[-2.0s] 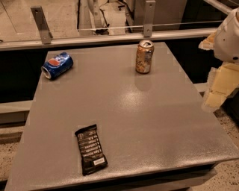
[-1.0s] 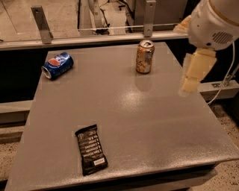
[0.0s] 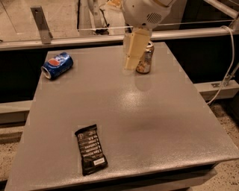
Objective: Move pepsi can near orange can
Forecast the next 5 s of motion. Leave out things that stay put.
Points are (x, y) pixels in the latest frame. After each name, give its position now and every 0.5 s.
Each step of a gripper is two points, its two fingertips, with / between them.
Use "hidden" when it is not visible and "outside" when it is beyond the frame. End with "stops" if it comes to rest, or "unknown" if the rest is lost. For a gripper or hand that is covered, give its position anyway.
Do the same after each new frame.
blue pepsi can: (58, 66) (58, 66) (58, 66) (58, 66) (58, 66) (58, 66) (58, 66) (59, 67) (62, 64) (68, 63) (80, 68)
robot gripper: (127, 73)/(108, 4) (115, 67)/(93, 2) (86, 64)/(61, 4) (73, 68)/(47, 19) (69, 73)/(42, 37) (71, 78)/(44, 47) (70, 79)/(45, 52) (66, 75)/(52, 59) (67, 73)/(56, 57) (71, 73)/(64, 55) (80, 79)/(77, 55)

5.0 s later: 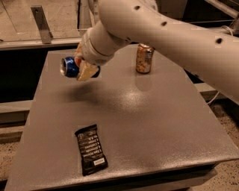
blue pepsi can: (80, 68) (93, 68) (107, 69) (119, 69) (127, 68) (135, 67) (142, 66) (147, 67) (152, 66) (156, 64) (158, 62)
robot gripper: (80, 79)/(77, 55) (91, 80)/(92, 56) (102, 80)/(108, 56) (112, 79)/(121, 57) (120, 77)/(132, 57) (128, 76)/(140, 57) (135, 76)/(148, 57) (139, 75)/(153, 58) (144, 72)/(158, 57) (147, 70)/(162, 56) (149, 68)/(165, 55)

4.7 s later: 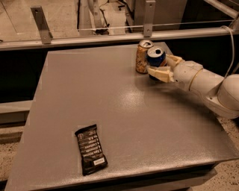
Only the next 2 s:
blue pepsi can: (157, 63) (158, 61) (159, 61) (160, 61) (161, 60)
robot gripper: (148, 69)/(164, 56) (149, 67)/(166, 55) (150, 70)/(170, 54) (150, 76)/(176, 54) (149, 83)/(181, 53)

